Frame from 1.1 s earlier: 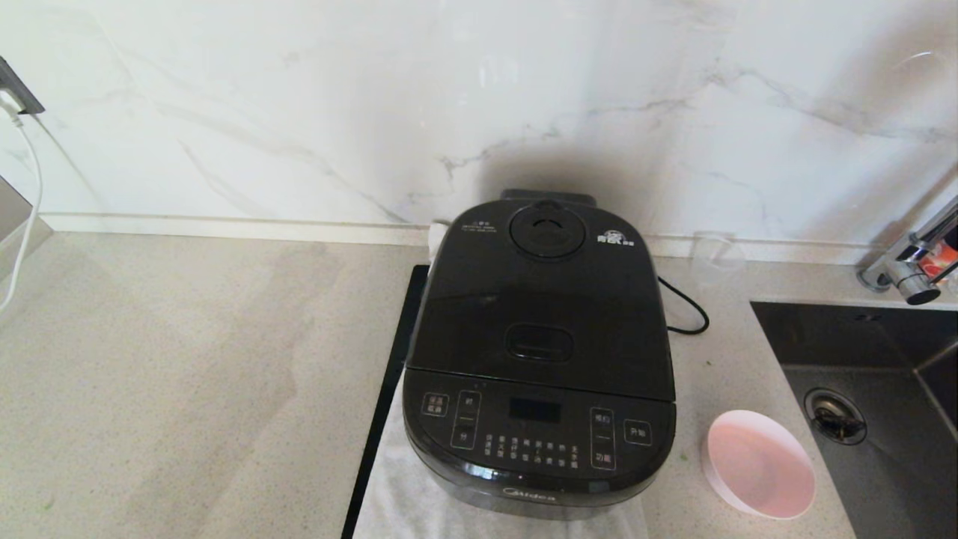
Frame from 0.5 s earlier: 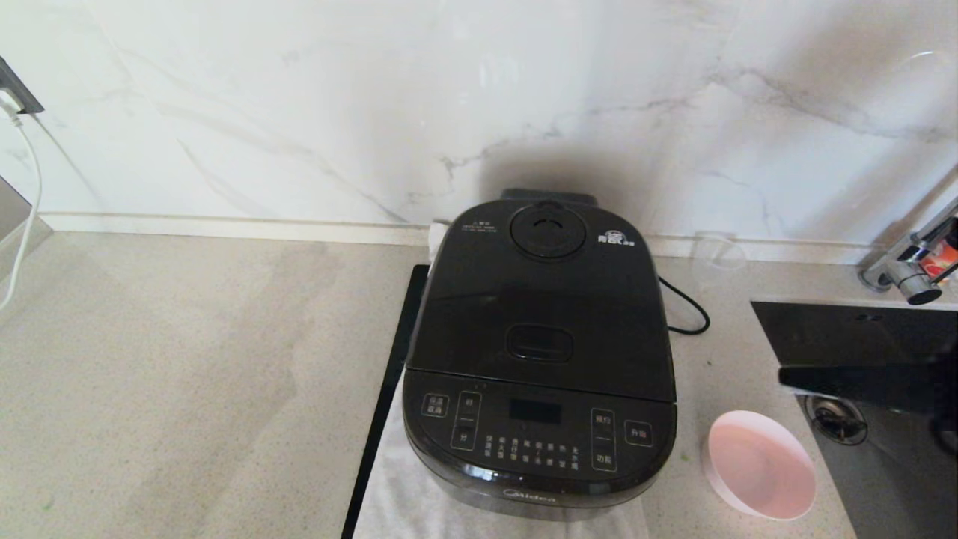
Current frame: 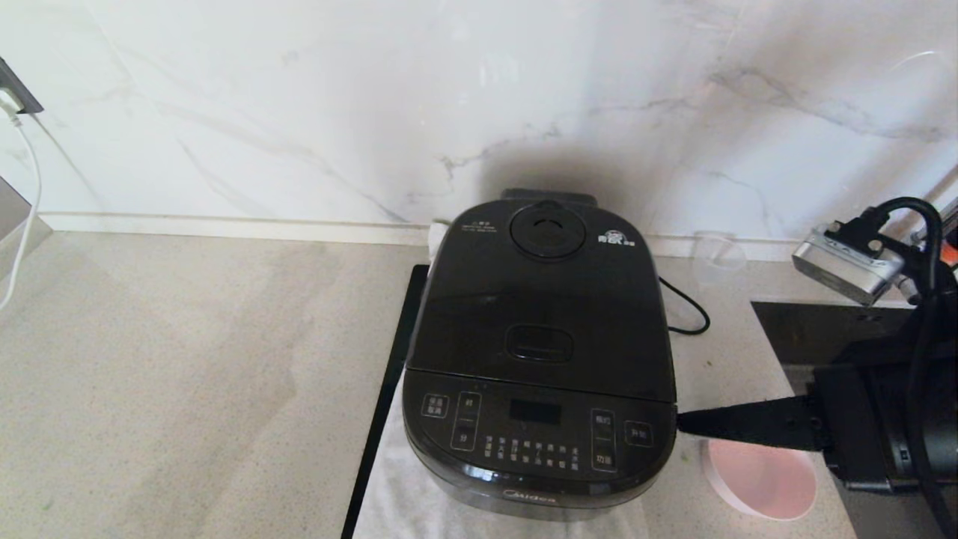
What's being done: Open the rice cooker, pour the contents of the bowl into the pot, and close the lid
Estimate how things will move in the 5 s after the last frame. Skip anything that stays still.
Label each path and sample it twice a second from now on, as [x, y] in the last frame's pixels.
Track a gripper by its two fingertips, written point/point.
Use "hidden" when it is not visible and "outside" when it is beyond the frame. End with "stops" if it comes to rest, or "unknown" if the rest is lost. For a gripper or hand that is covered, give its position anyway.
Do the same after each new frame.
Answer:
robot's right gripper: [684, 412]/[685, 412] [645, 459]/[646, 459] [639, 466]/[640, 465] [642, 460]/[643, 460] [660, 439]/[661, 439] [658, 428]/[659, 428] [654, 422]/[655, 422] [646, 426]/[647, 426] [644, 430]/[645, 430] [643, 433]/[644, 433] [640, 424]/[641, 425]

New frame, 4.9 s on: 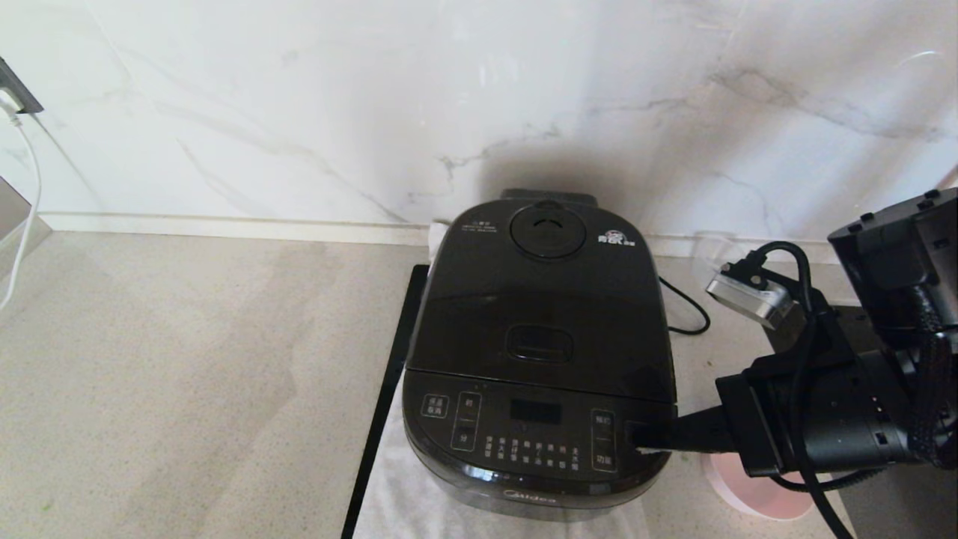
robot's right gripper: [641, 428]/[642, 428] [638, 422]/[639, 422] [635, 419]/[636, 419] [634, 420]/[635, 421] [633, 422]/[634, 422] [639, 408]/[640, 408] [697, 306]/[697, 307] outside outside outside outside

